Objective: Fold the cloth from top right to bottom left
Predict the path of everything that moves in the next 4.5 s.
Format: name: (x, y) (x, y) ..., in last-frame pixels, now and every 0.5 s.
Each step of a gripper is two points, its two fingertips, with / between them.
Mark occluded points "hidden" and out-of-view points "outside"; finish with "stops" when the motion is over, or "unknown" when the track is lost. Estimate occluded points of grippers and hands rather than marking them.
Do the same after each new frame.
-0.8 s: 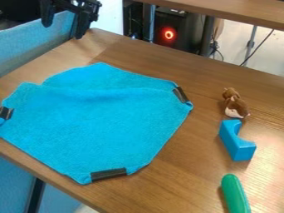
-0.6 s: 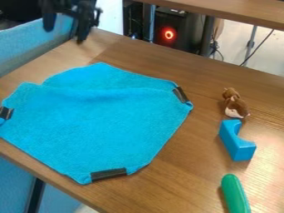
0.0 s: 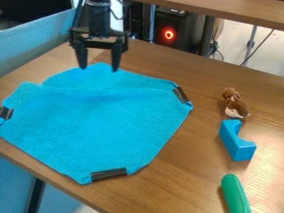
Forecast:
blue cloth: (95, 120) (95, 120) (95, 120) (95, 120) (95, 120) (96, 119) (91, 118) (84, 117) (70, 116) (50, 110)
black robot gripper: (83, 68)/(114, 71) (121, 73)/(152, 66) (146, 82)/(175, 76) (171, 92)/(198, 86) (174, 98)/(194, 94) (176, 99)/(184, 98) (159, 79)/(164, 79) (129, 64)/(135, 64) (72, 75)/(79, 74) (19, 66)/(26, 66)

